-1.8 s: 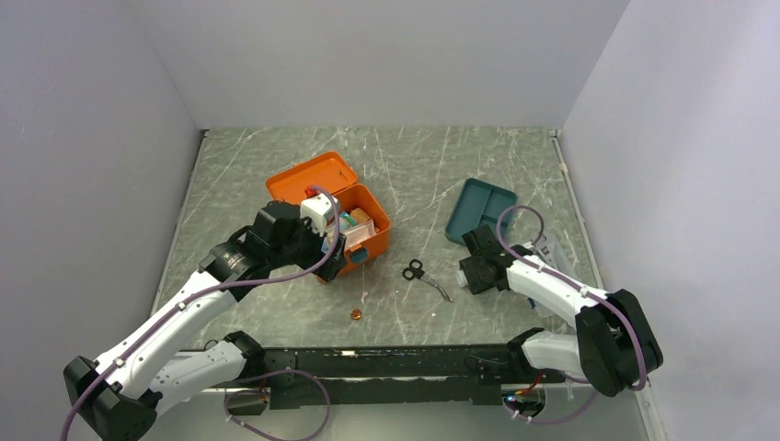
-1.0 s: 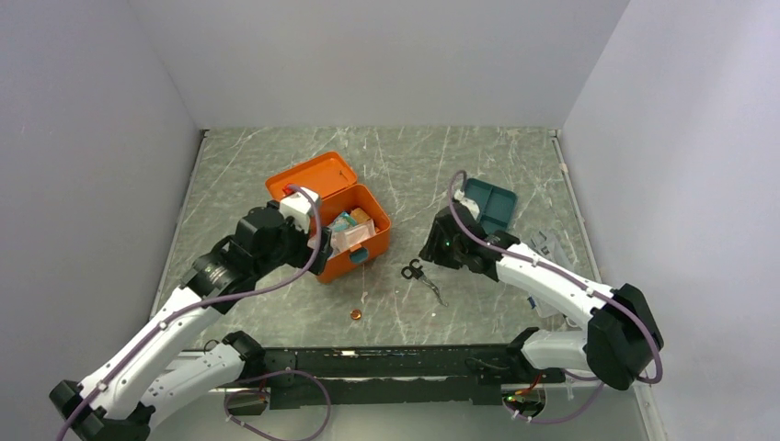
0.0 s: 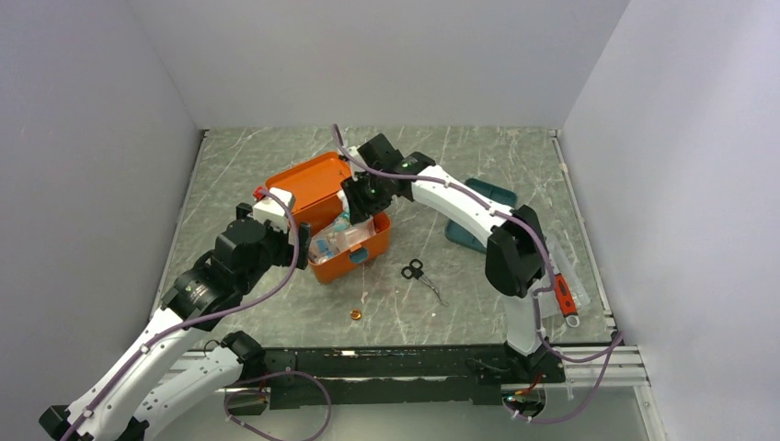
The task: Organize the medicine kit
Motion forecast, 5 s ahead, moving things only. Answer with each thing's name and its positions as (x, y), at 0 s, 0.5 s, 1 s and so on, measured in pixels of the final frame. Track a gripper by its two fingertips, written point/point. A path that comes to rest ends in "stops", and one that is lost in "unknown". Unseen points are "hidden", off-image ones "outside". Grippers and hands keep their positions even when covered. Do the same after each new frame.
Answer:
white medicine bottle with green label: (347, 206) (351, 217) (352, 220) stops
robot's right gripper: (353, 222)/(363, 216) (359, 228)/(369, 222) (359, 225)/(370, 218) (355, 220)/(368, 212) (353, 230)/(369, 220) (356, 214)/(375, 203) (382, 220)/(404, 210) (403, 264)/(422, 254) (401, 265)/(413, 256) (404, 267)/(413, 261) (405, 269)/(412, 265)

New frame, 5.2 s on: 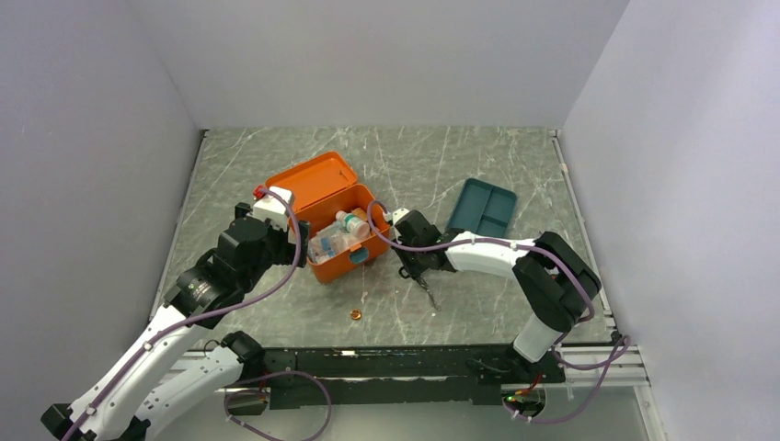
black-handled scissors: (419, 283) (419, 282) (416, 282) (411, 283) (411, 283) (411, 282) (411, 281) (412, 281) (414, 279) (411, 280) (404, 287)
robot's left gripper: (268, 225)/(307, 236) (268, 225)/(307, 236) (276, 228)/(314, 239) (305, 246)/(337, 258) (319, 263)/(346, 274) (320, 268)/(347, 279) (320, 270)/(346, 281) (319, 272)/(346, 283) (318, 272)/(344, 284) (318, 273)/(343, 287) (326, 276)/(350, 289)
robot's right gripper: (407, 268)/(411, 266) (407, 268)/(410, 266) (410, 267)/(412, 266) (412, 271)/(413, 271) (410, 279)/(423, 275) (417, 302)/(432, 300) (410, 306)/(424, 307) (411, 308)/(423, 310) (412, 306)/(416, 307) (410, 305)/(411, 305) (422, 311)/(422, 311)

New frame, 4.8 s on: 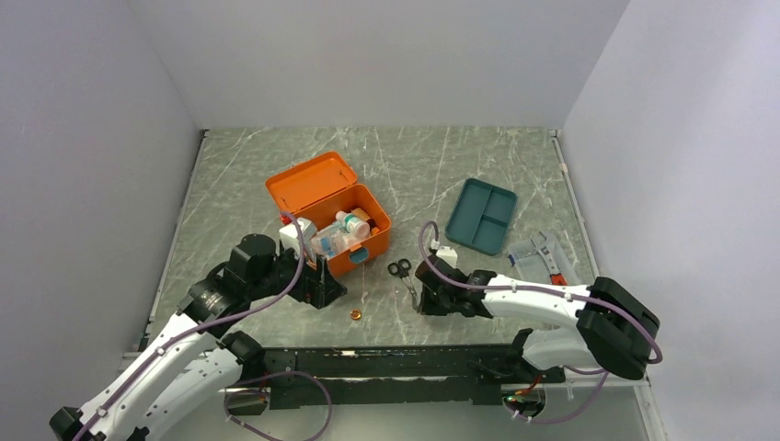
black-handled scissors: (403, 284) (406, 294) (410, 301) (412, 302) (413, 303) (412, 306) (412, 309) (412, 315) (409, 323) stops
robot's left gripper: (321, 275)/(346, 289) (343, 279)/(365, 291) (366, 293)/(388, 302) (371, 292)/(397, 296) (374, 294)/(402, 295) (392, 286)/(410, 285) (393, 289)/(408, 290) (394, 298)/(405, 299) (390, 308)/(390, 308) (383, 309)/(389, 309) (366, 320)/(382, 321)
robot's right gripper: (420, 308)/(420, 308) (428, 317)/(428, 317) (432, 325)/(432, 325) (433, 327)/(433, 327) (433, 327)/(433, 327) (434, 328)/(434, 328) (434, 329)/(434, 329) (431, 328)/(431, 328) (430, 328)/(430, 328) (431, 327)/(431, 327) (429, 319)/(439, 319)

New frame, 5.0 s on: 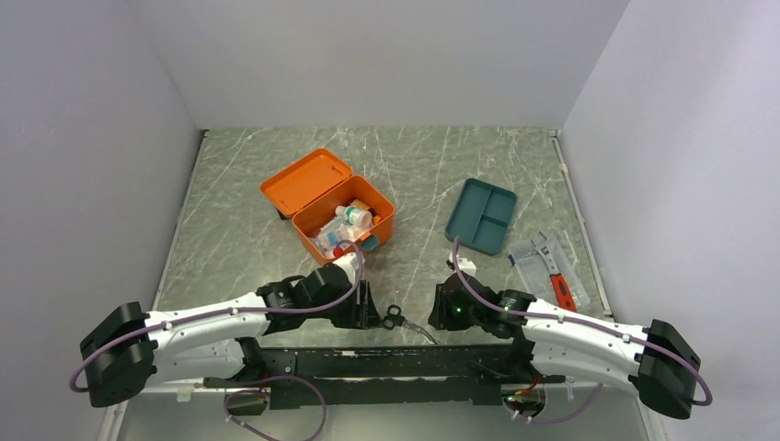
robot's left gripper: (366, 321)/(382, 322) (373, 326)/(393, 325) (373, 326)/(393, 324) (376, 325)/(397, 322) (376, 325)/(397, 322) (376, 325)/(397, 322) (378, 324)/(399, 321) (382, 321)/(400, 319) (379, 316)/(398, 313) (382, 311)/(398, 307) (376, 304)/(394, 299)
robot's right gripper: (429, 320)/(440, 320) (423, 326)/(435, 322) (433, 329)/(441, 327) (442, 342)/(447, 341) (438, 340)/(443, 339) (438, 340)/(440, 339) (433, 339)/(433, 339) stops

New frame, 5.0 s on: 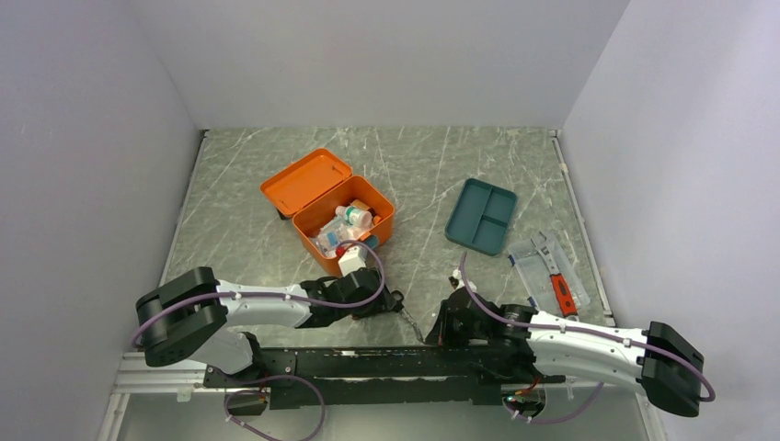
black-handled scissors: (406, 313) (405, 313) (405, 312) (402, 313) (390, 313) (368, 263) (346, 218) (331, 190) (339, 212) (351, 229) (353, 231)
robot's left gripper: (377, 304)/(394, 300) (379, 299)/(396, 295) (386, 297)/(390, 296) (390, 292)/(390, 292) (382, 293)/(382, 293) (362, 245)/(362, 245) (327, 180)/(327, 180) (324, 163)/(324, 163) (341, 193)/(341, 193) (362, 211)/(362, 211) (359, 218)/(369, 226)
robot's right gripper: (429, 341)/(429, 341) (430, 337)/(430, 337) (428, 336)/(428, 336) (430, 334)/(432, 334) (448, 326)/(461, 327) (448, 320)/(462, 321) (447, 318)/(460, 319) (444, 319)/(457, 320) (441, 322)/(454, 322) stops

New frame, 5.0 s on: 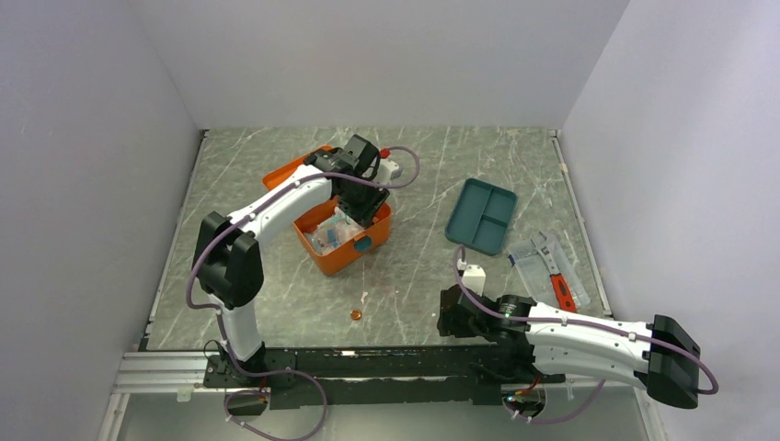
robot's left gripper: (359, 218)/(369, 226) (343, 189)/(367, 204) (302, 190)/(338, 208) (261, 214)/(302, 225) (234, 228)/(277, 232) stops
robot's right gripper: (439, 324)/(458, 323) (432, 301)/(459, 301) (404, 291)/(432, 282) (364, 307)/(389, 291) (344, 320)/(366, 303) (345, 322)/(362, 309) (350, 321)/(360, 313) (349, 319)/(359, 312) (348, 317)/(356, 312) (361, 300)/(368, 296) (423, 257)/(432, 256)

